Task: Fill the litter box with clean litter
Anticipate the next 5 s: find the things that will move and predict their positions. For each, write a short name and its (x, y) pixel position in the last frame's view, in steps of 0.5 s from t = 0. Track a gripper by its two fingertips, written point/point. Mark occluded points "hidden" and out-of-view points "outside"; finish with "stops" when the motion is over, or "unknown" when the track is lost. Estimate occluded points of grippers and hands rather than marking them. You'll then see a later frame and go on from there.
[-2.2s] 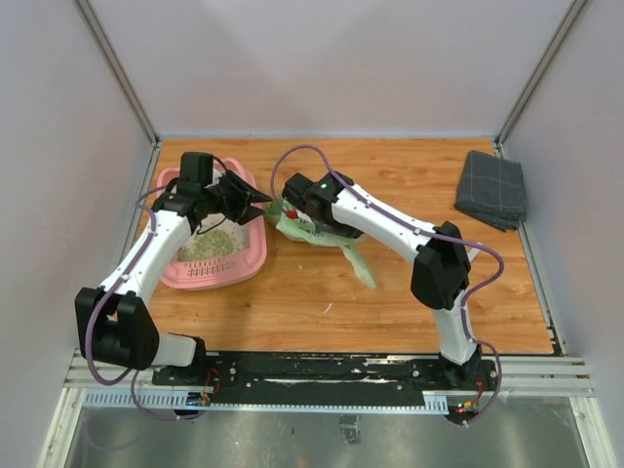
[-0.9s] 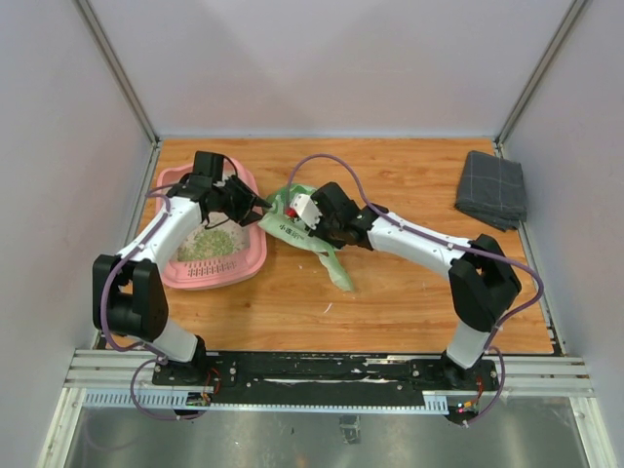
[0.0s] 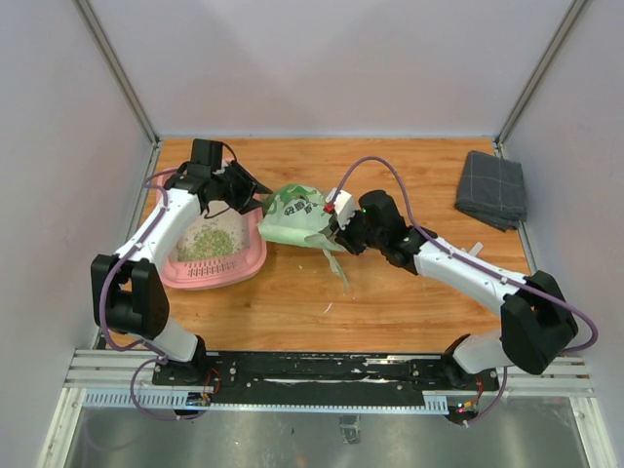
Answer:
metal scoop: hidden (336, 231) (344, 232) (351, 235) (357, 238) (364, 243) (374, 236) (361, 210) (309, 204) (255, 198) (229, 209)
robot's left gripper: (263, 203)/(270, 191) (261, 198)/(269, 186) (260, 200)/(268, 188) (260, 200)/(269, 187) (259, 200)/(270, 184) (259, 199)/(270, 183) (257, 197)/(268, 181) (232, 197)/(244, 173) (203, 228)/(215, 195) (164, 182)/(181, 148) (116, 174)/(140, 141)
robot's right gripper: (336, 239)/(339, 234) (348, 242)/(351, 238) (359, 247)/(362, 243) (368, 253)/(371, 248) (377, 258)/(381, 253) (385, 264)/(389, 259) (394, 259)/(398, 254) (381, 233)/(385, 228) (336, 216)/(339, 210) (281, 207)/(283, 201) (261, 212)/(260, 206)

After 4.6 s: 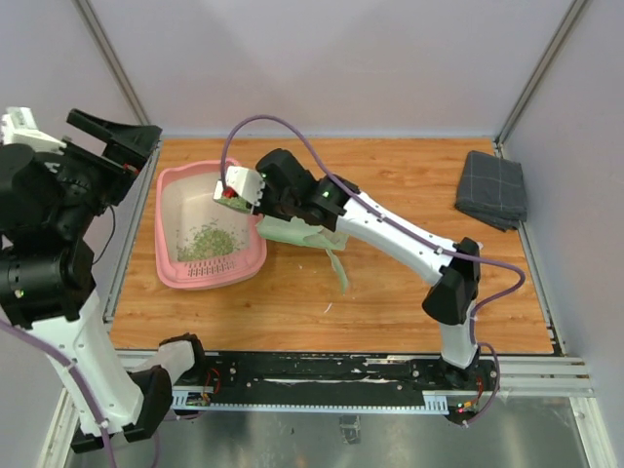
metal scoop: (240, 197) (229, 211) (230, 210) (232, 205) (251, 186) (306, 209) (338, 224) (339, 230) hidden hidden hidden
robot's left gripper: (137, 160)/(156, 126) (125, 179)/(149, 146) (124, 187)/(153, 159) (131, 200)/(162, 172) (159, 201)/(181, 179) (223, 259)/(230, 252) (233, 252)/(240, 242) (242, 254)/(250, 242) (254, 242)/(260, 232) (273, 253)/(280, 243) (297, 258)/(302, 244)
robot's right gripper: (271, 206)/(273, 200) (254, 213)/(252, 208) (245, 204)/(240, 201) (245, 204)/(241, 201) (271, 198)/(271, 191) (342, 233)/(345, 226) (392, 253)/(395, 246) (383, 252)/(385, 245) (360, 236)/(362, 230) stops

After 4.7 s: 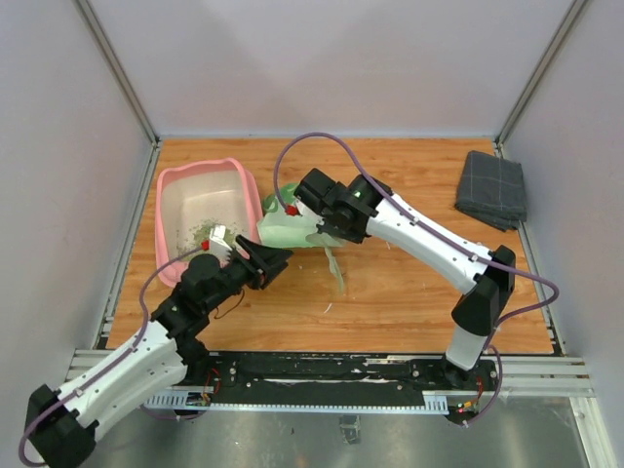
green litter bag: (302, 217) (305, 219) (319, 230) (324, 243) (323, 252) (321, 254) (320, 253) (318, 252) (316, 251) (313, 250) (311, 249)
robot's left gripper: (287, 263)/(292, 251) (296, 243)/(299, 232) (330, 244)/(330, 244) (331, 264)/(331, 264) (309, 254)/(309, 254) (284, 245)/(293, 235) (287, 249)/(289, 248) (289, 252)/(289, 252) (289, 252)/(289, 252) (288, 253)/(288, 253) (286, 245)/(286, 245)
robot's right gripper: (360, 231)/(362, 225) (359, 234)/(361, 228) (385, 248)/(388, 242) (396, 272)/(398, 265) (373, 261)/(374, 255) (367, 255)/(369, 249) (365, 257)/(366, 251) (361, 261)/(362, 255) (354, 269)/(356, 263) (343, 272)/(345, 266) (338, 270)/(340, 265)

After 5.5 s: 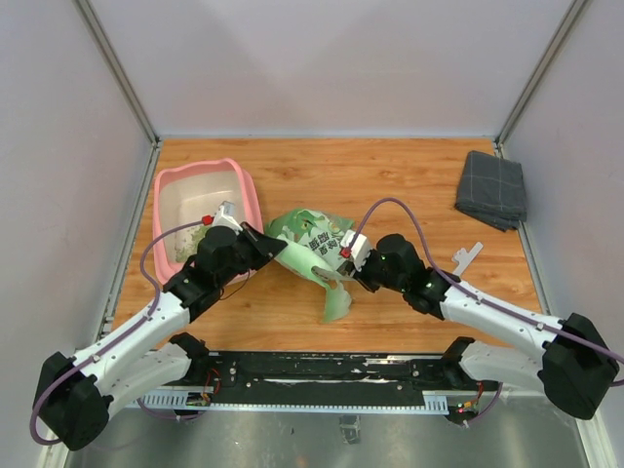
green litter bag: (311, 249) (313, 249) (315, 250) (322, 254) (328, 255) (326, 248) (324, 247) (322, 257) (319, 267) stops
metal scoop: (339, 266) (348, 264) (354, 264) (361, 269) (367, 265) (374, 256) (364, 248) (329, 235) (293, 222) (244, 230) (232, 217)
robot's left gripper: (285, 242)/(285, 242) (285, 240)/(285, 240) (286, 239)/(286, 239) (287, 240)/(287, 240) (292, 238)/(292, 238) (292, 208)/(292, 208) (293, 210)/(293, 210) (265, 217)/(278, 210) (217, 218)/(236, 206) (190, 228)/(208, 218) (149, 235)/(161, 227)
robot's right gripper: (348, 272)/(351, 267) (357, 275)/(360, 270) (367, 279)/(370, 274) (374, 283)/(378, 278) (383, 285)/(387, 280) (395, 276)/(400, 271) (401, 276)/(406, 271) (377, 254)/(381, 248) (323, 235)/(326, 229) (281, 228)/(283, 221) (257, 217)/(255, 211)

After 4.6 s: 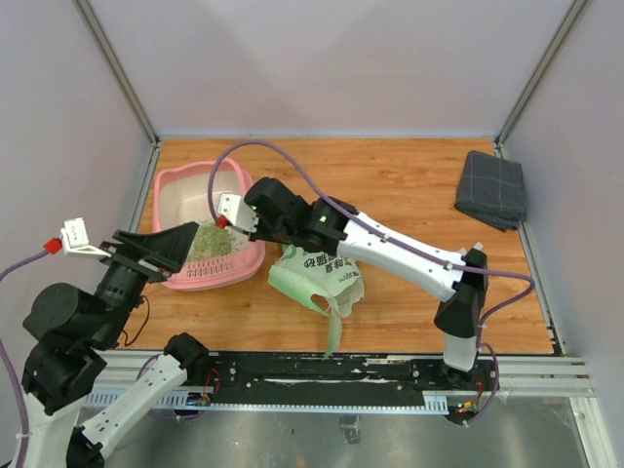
metal scoop: (229, 234) (233, 211) (227, 207) (255, 224) (285, 241) (321, 259) (324, 266) (325, 266) (328, 267) (361, 281) (378, 294)
robot's left gripper: (178, 228)/(195, 219) (148, 235)/(161, 227) (144, 236)/(159, 227) (165, 234)/(180, 226) (244, 232)/(257, 227) (279, 244)/(286, 240) (296, 256)/(296, 255) (298, 253)/(298, 253) (300, 253)/(300, 252) (281, 237)/(288, 238) (282, 246)/(290, 253)
robot's right gripper: (273, 225)/(274, 219) (247, 214)/(244, 209) (237, 209)/(232, 206) (261, 198)/(259, 192) (320, 257)/(322, 250) (345, 275)/(348, 268) (347, 284)/(352, 274) (357, 286)/(363, 272) (354, 282)/(357, 274) (395, 299)/(398, 292) (413, 313)/(415, 305)

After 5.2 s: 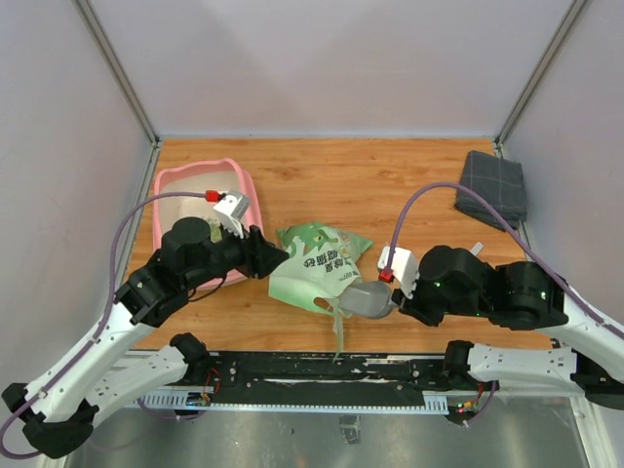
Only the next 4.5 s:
pink litter box: (208, 223) (208, 223) (208, 223) (208, 223) (208, 223) (208, 223) (205, 222) (197, 218) (189, 214) (186, 213)
green litter bag: (319, 268) (320, 265) (326, 260) (330, 265) (327, 280) (323, 284) (319, 280) (311, 274) (305, 272) (301, 272)
metal scoop: (371, 299) (355, 292) (354, 281) (361, 269) (352, 271) hidden hidden hidden hidden hidden
robot's left gripper: (276, 247)/(289, 253) (268, 278)/(286, 276) (294, 267)/(294, 267) (323, 241)/(323, 241) (297, 247)/(297, 247) (293, 265)/(293, 265) stops
robot's right gripper: (401, 307)/(403, 300) (381, 291)/(384, 284) (372, 285)/(375, 278) (396, 257)/(399, 249) (368, 264)/(370, 257) (356, 280)/(356, 273) (356, 283)/(356, 276) (345, 284)/(345, 278) (329, 289)/(330, 283) (325, 292)/(327, 286)

